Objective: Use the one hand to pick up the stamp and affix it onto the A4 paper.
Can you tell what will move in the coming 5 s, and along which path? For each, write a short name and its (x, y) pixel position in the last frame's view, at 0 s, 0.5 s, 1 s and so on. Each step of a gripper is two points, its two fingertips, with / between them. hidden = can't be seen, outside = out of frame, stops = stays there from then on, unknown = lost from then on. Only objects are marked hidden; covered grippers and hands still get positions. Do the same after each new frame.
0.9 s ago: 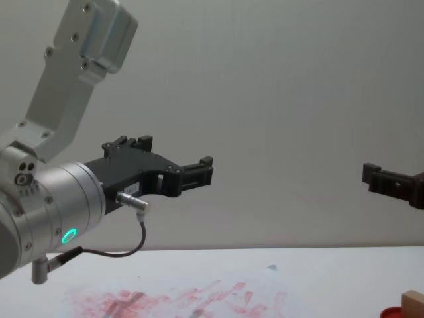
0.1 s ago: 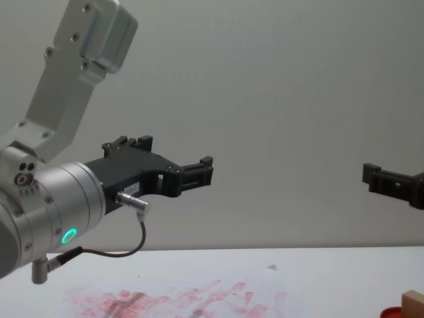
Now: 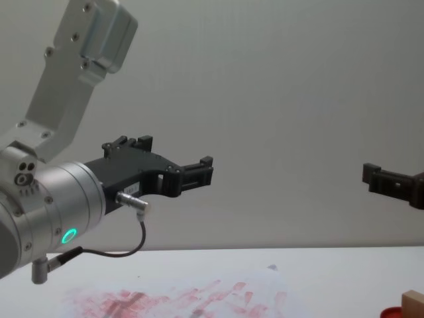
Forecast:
wooden stamp: (417, 310) (417, 310) (417, 310) (417, 310) (417, 310) (417, 310) (419, 310) (397, 284) (355, 263) (302, 265) (283, 295)
right gripper: (366, 172)/(423, 159) (379, 181)/(423, 168) (421, 214)/(423, 199) (419, 270)/(423, 252) (406, 305)/(423, 287) (410, 312)/(423, 297) (416, 314)/(423, 306) (392, 287)/(406, 280) (348, 263)/(369, 256) (296, 264)/(317, 257) (276, 297)/(296, 288)

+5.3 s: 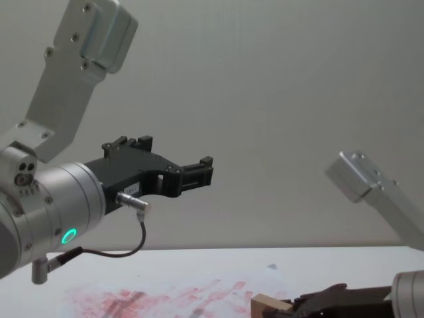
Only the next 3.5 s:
wooden stamp: (272, 314) (271, 314) (319, 290) (366, 265) (414, 240) (415, 269) (416, 297) (417, 314)
right gripper: (264, 317)/(284, 307) (264, 317)/(283, 308) (313, 292)/(330, 283) (363, 266)/(377, 259) (412, 240)/(423, 234) (409, 263)/(423, 258) (406, 287)/(423, 281) (404, 301)/(423, 295)

